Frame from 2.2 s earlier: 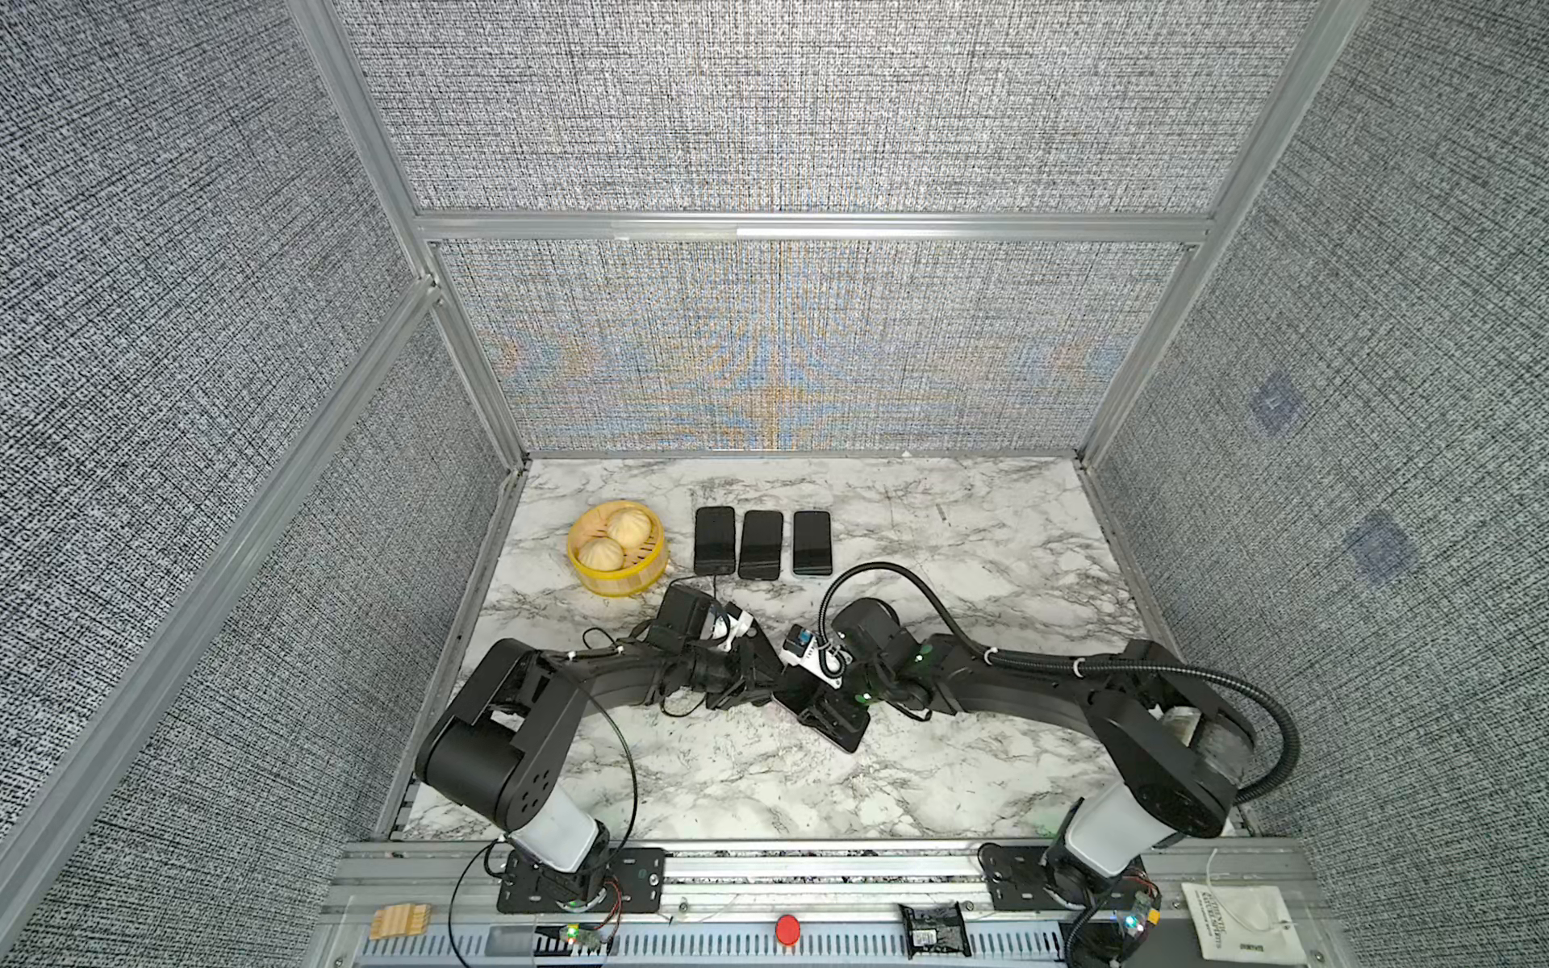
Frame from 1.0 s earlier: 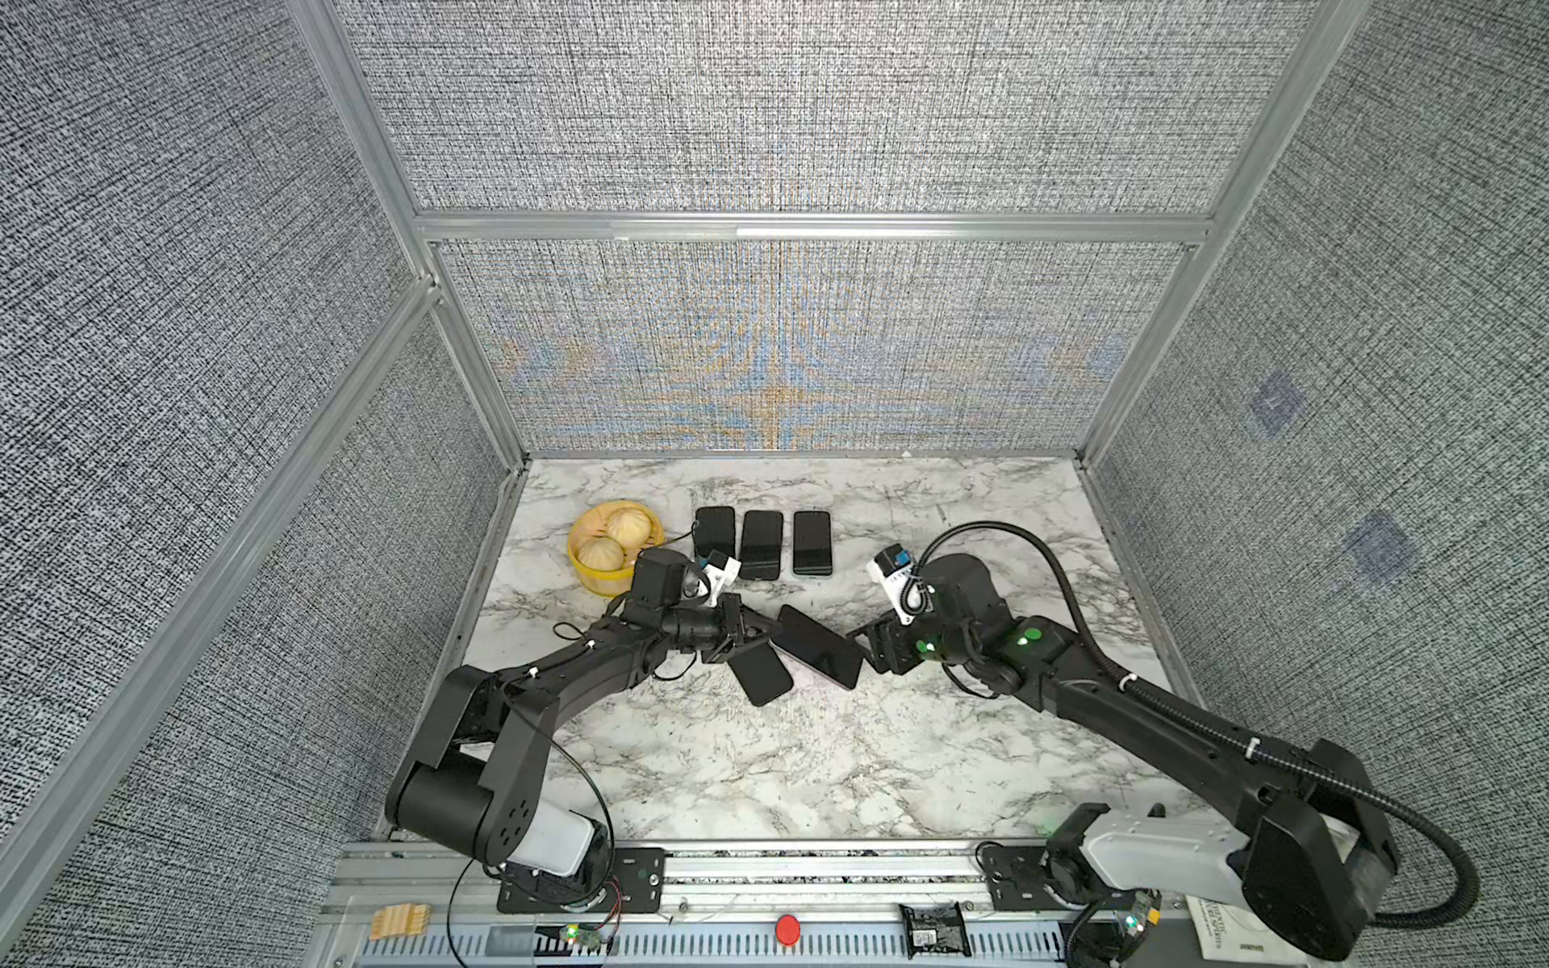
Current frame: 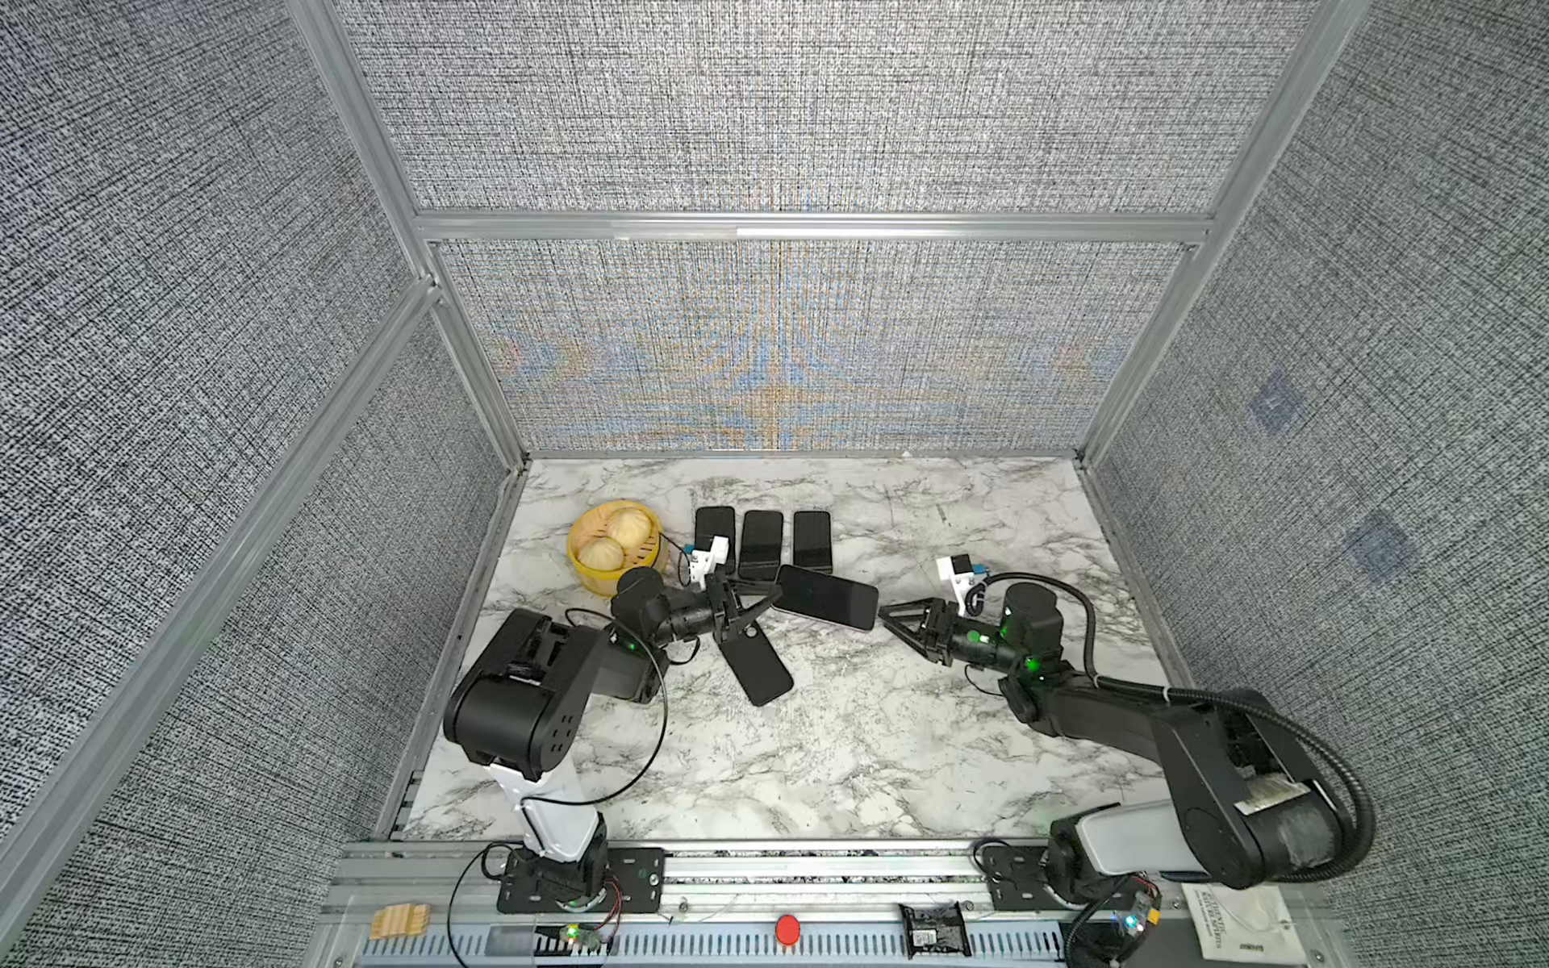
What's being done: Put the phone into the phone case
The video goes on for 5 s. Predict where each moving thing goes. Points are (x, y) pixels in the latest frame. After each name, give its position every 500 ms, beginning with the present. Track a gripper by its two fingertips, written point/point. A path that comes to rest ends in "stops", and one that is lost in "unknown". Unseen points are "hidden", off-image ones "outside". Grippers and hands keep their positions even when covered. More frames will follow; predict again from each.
black smartphone: (825, 598) (823, 591) (825, 598) (825, 598) (825, 595) (827, 592) (838, 592) (853, 597) (860, 605) (863, 620) (852, 626)
robot's left gripper: (780, 593)/(780, 592) (776, 589)/(776, 588) (778, 591)/(778, 590) (778, 593)/(778, 592) (778, 593)/(778, 591) (777, 592)/(777, 591) (771, 603)/(778, 588) (728, 604)/(764, 596) (719, 609)/(759, 614) (717, 624)/(747, 628) (721, 628)/(735, 630)
robot's right gripper: (880, 611)/(885, 620) (874, 602)/(875, 611) (883, 593)/(884, 603) (867, 596)/(869, 603) (865, 593)/(866, 597) (864, 587)/(864, 589) (882, 584)/(882, 585) (896, 591)/(896, 592) (899, 593)/(900, 594) (900, 610)/(901, 611) (889, 610)/(890, 611)

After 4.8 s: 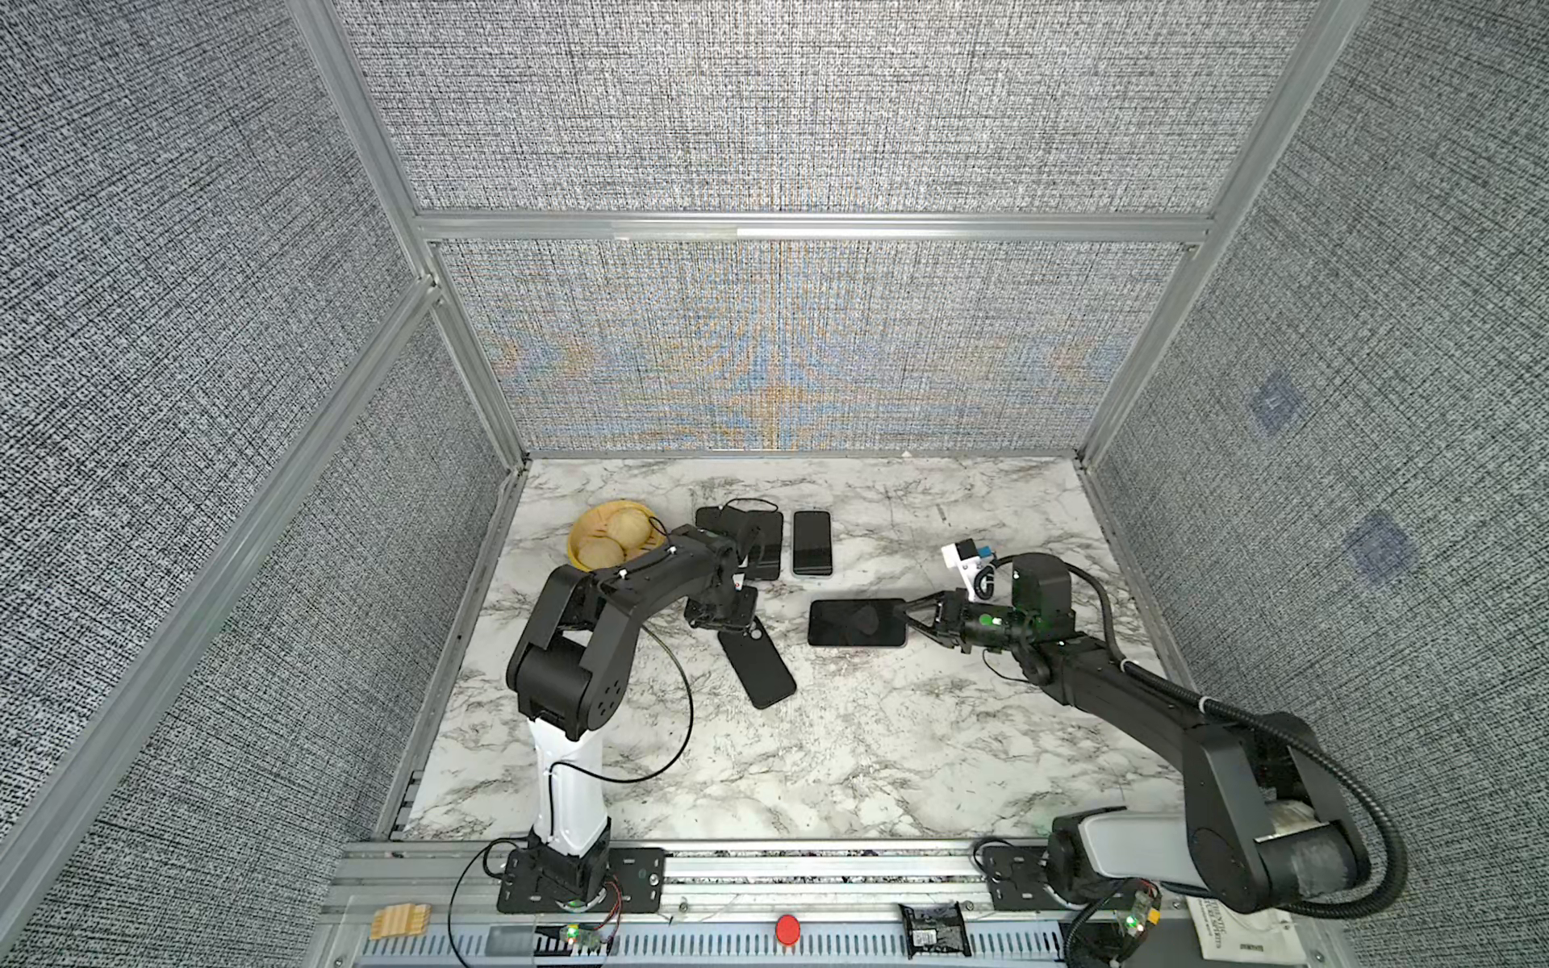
black smartphone: (857, 622) (845, 632) (837, 634) (835, 636) (833, 638) (831, 645) (828, 644) (813, 641) (797, 641) (791, 651) (789, 652)
robot's left gripper: (722, 625)/(740, 628) (721, 633)/(730, 635) (726, 640)/(728, 640) (728, 654)/(728, 654) (726, 673)/(726, 673) (732, 681)/(733, 681) (728, 673)/(740, 669) (716, 650)/(743, 641) (724, 647)/(751, 634) (726, 652)/(752, 639) (727, 663)/(753, 648)
robot's right gripper: (894, 610)/(895, 611) (881, 617)/(882, 619) (872, 620)/(873, 621) (871, 619)/(872, 620) (868, 621)/(869, 623) (865, 628)/(866, 629) (863, 629)/(864, 631) (848, 625)/(849, 627) (829, 622)/(830, 623) (823, 630)/(825, 632) (823, 635)/(824, 637)

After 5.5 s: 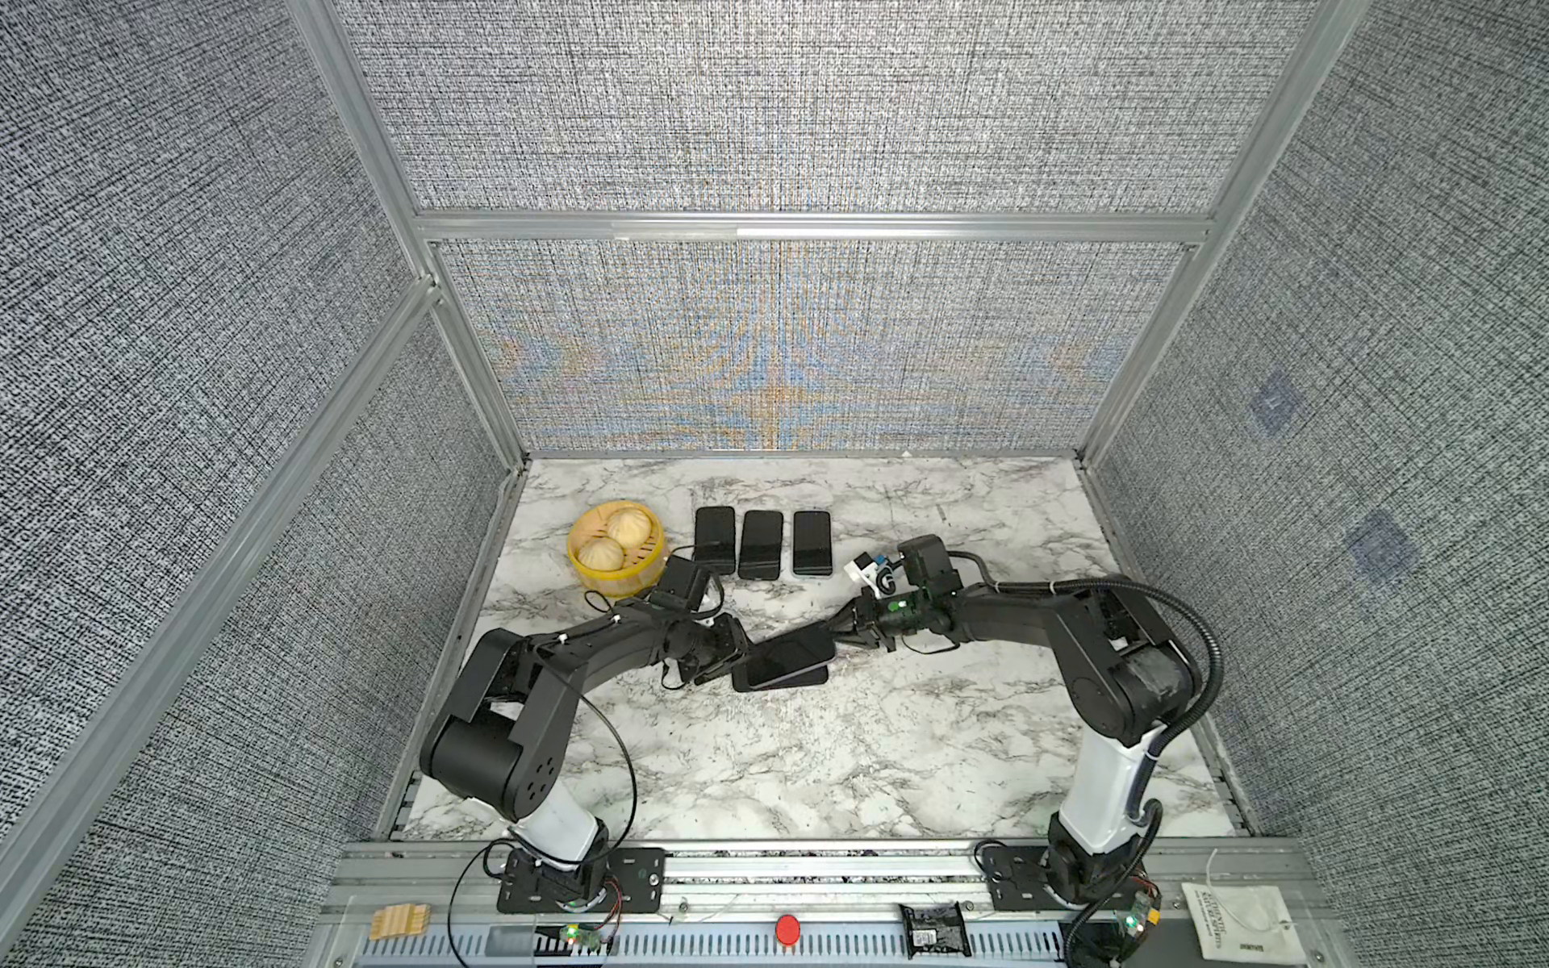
robot's right gripper: (819, 632)/(821, 634) (816, 634)/(818, 635) (813, 633)/(815, 634) (812, 638)/(814, 640) (811, 641)/(813, 642) (810, 642)/(812, 644) (809, 646)/(821, 650) (811, 650)/(828, 650) (820, 652)/(838, 650) (831, 669)/(842, 667) (831, 671)/(839, 669)

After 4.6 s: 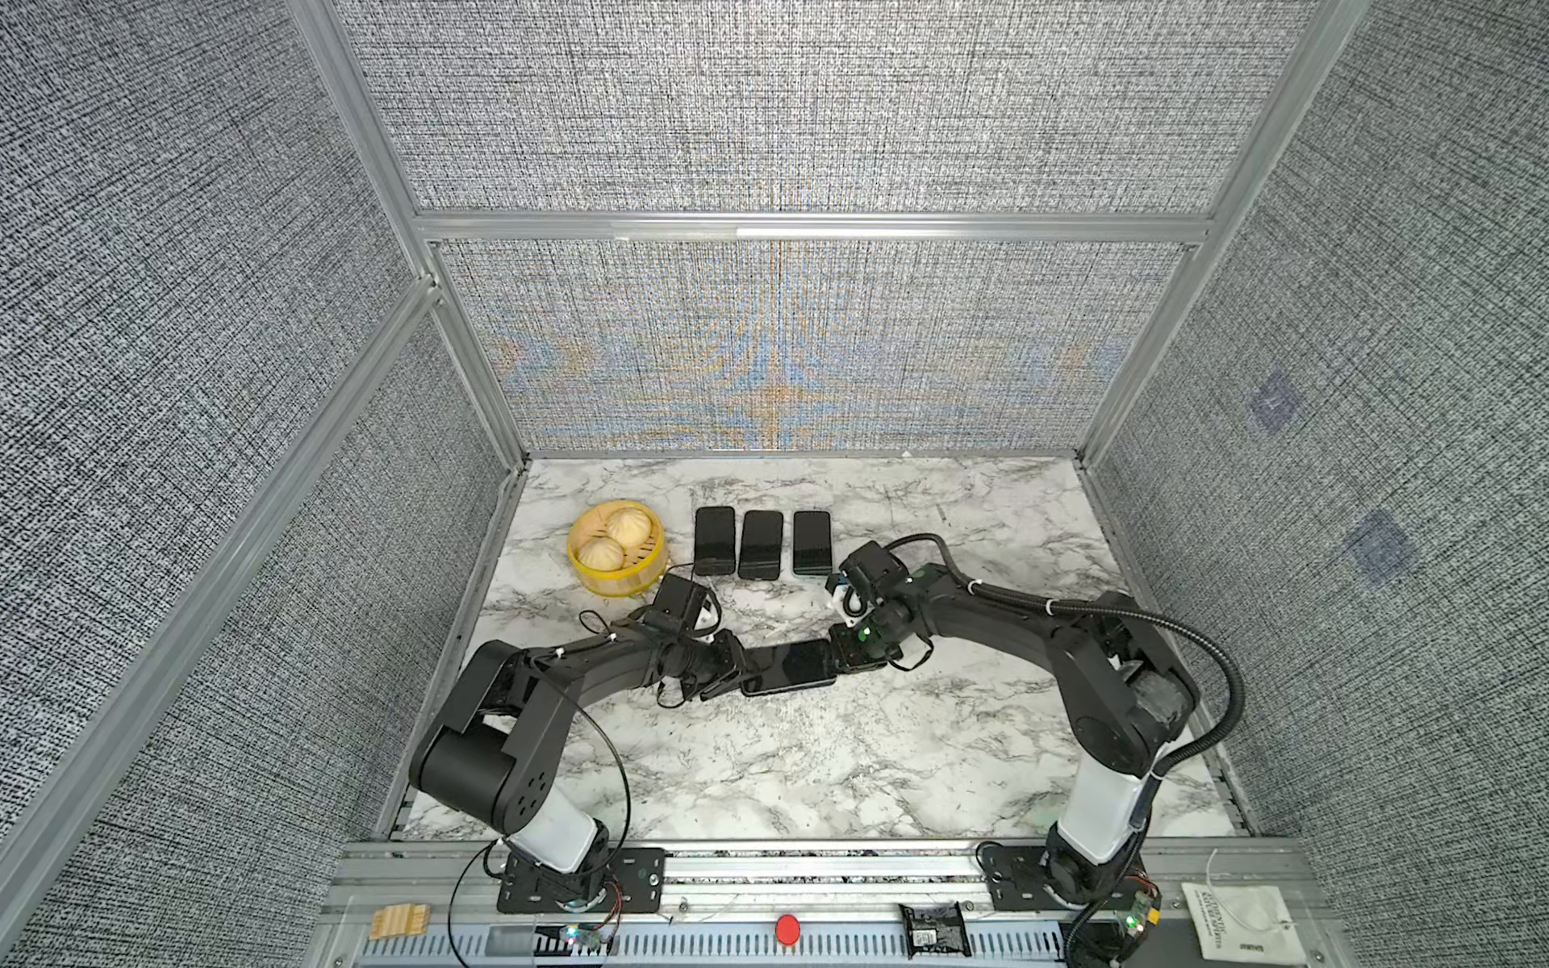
robot's left gripper: (740, 683)/(759, 671) (743, 680)/(761, 669) (744, 680)/(761, 670) (745, 681)/(761, 671) (745, 681)/(760, 671) (745, 681)/(760, 672) (745, 681)/(760, 672) (745, 681)/(760, 672) (745, 681)/(759, 672) (738, 680)/(753, 671) (732, 653)/(751, 642)

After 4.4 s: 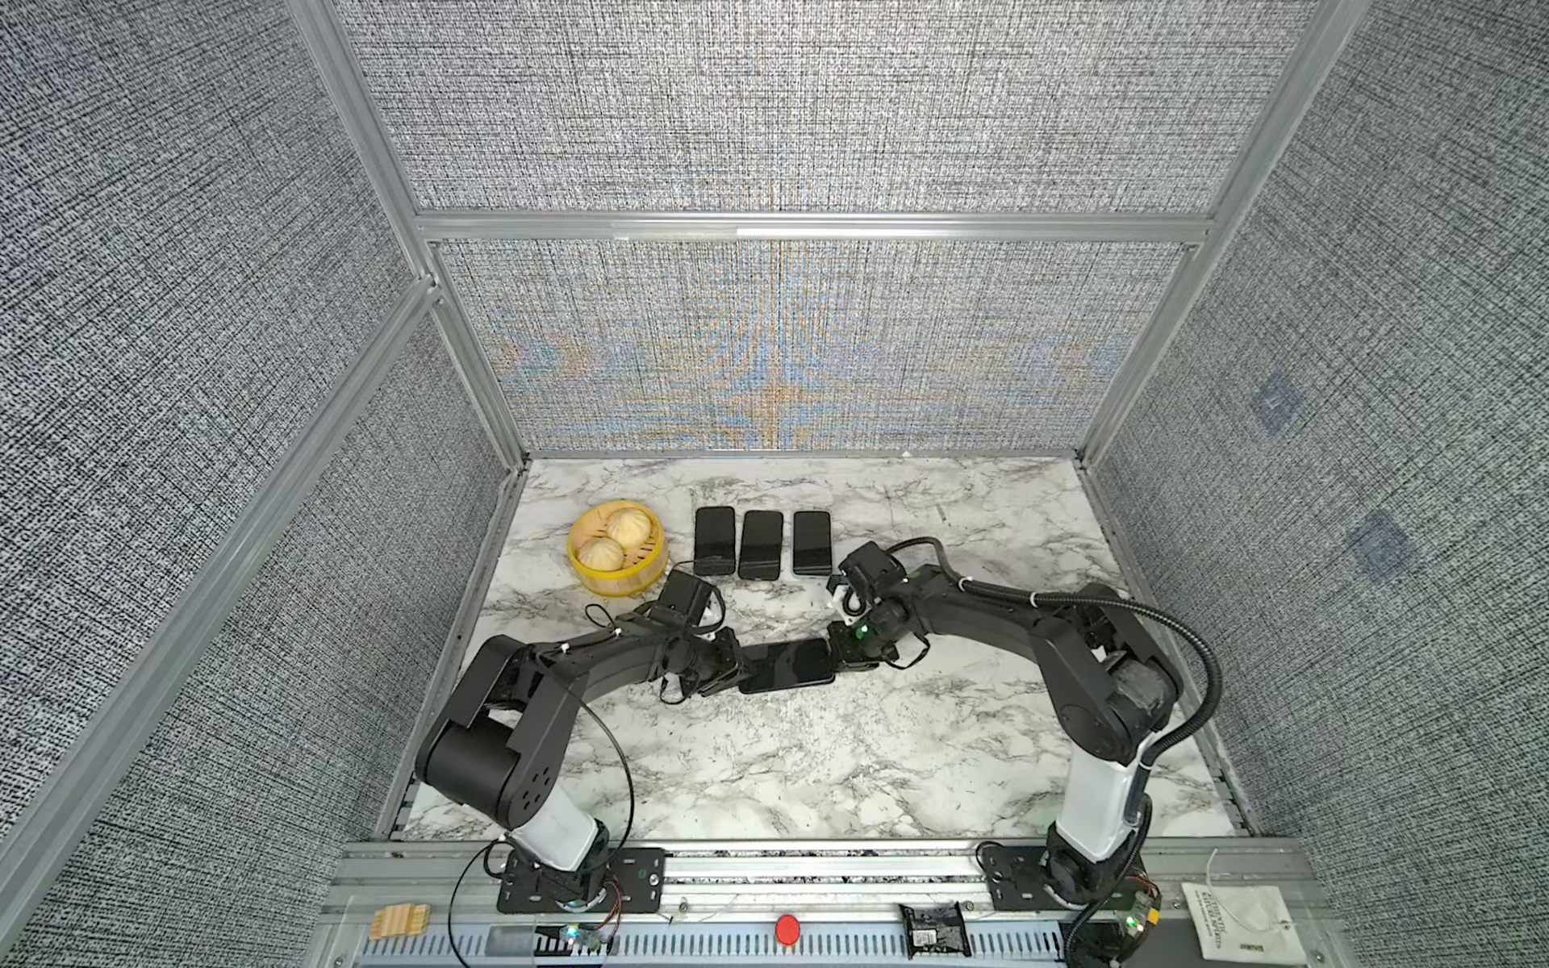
black smartphone: (787, 665) (784, 665) (782, 665) (782, 665) (786, 667) (804, 693) (808, 699) (805, 699) (801, 699) (801, 697) (829, 678)
black phone case: (787, 668) (784, 667) (782, 666) (782, 665) (786, 667) (804, 693) (808, 699) (805, 699) (801, 699) (801, 697) (829, 678)
robot's right gripper: (830, 677)/(833, 677) (824, 648)/(836, 645) (820, 643)/(831, 640) (819, 643)/(823, 642) (819, 648)/(822, 648) (810, 646)/(813, 645) (860, 682)/(874, 676) (847, 723)/(858, 720) (845, 719)/(850, 718) (848, 733)/(849, 733) (829, 702)/(832, 701)

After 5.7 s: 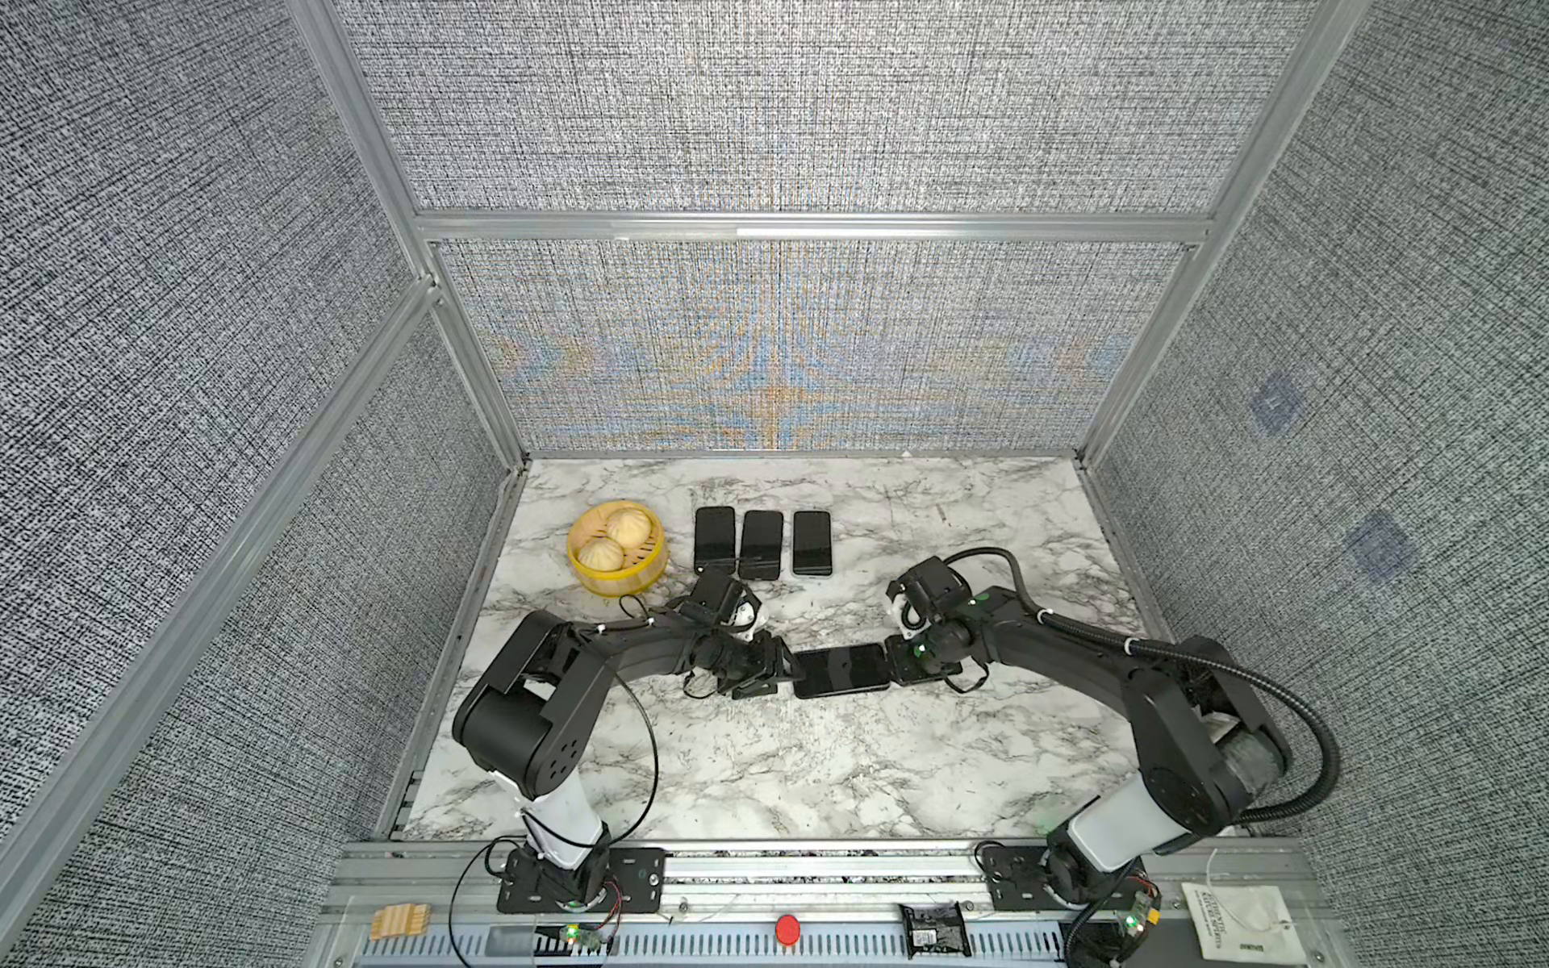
black smartphone: (840, 670) (840, 670) (839, 670) (837, 670) (837, 670) (833, 672) (813, 679) (793, 686) (774, 690) (780, 690) (794, 692)
black phone case: (840, 670) (840, 670) (839, 670) (837, 670) (837, 670) (833, 672) (813, 679) (793, 686) (774, 690) (780, 690) (794, 692)
robot's left gripper: (778, 688)/(803, 676) (791, 687)/(809, 679) (791, 688)/(808, 680) (791, 688)/(807, 680) (791, 688)/(807, 680) (782, 684)/(800, 676) (767, 682)/(789, 673) (735, 682)/(758, 671) (717, 707)/(745, 690) (736, 719)/(766, 702) (740, 726)/(770, 709)
robot's right gripper: (888, 675)/(900, 673) (884, 676)/(894, 675) (881, 675)/(886, 674) (881, 678)/(884, 678) (879, 677)/(880, 677) (874, 654)/(888, 653) (860, 675)/(877, 674) (819, 708)/(835, 705) (819, 679)/(835, 674) (806, 652)/(823, 647) (804, 675)/(817, 671)

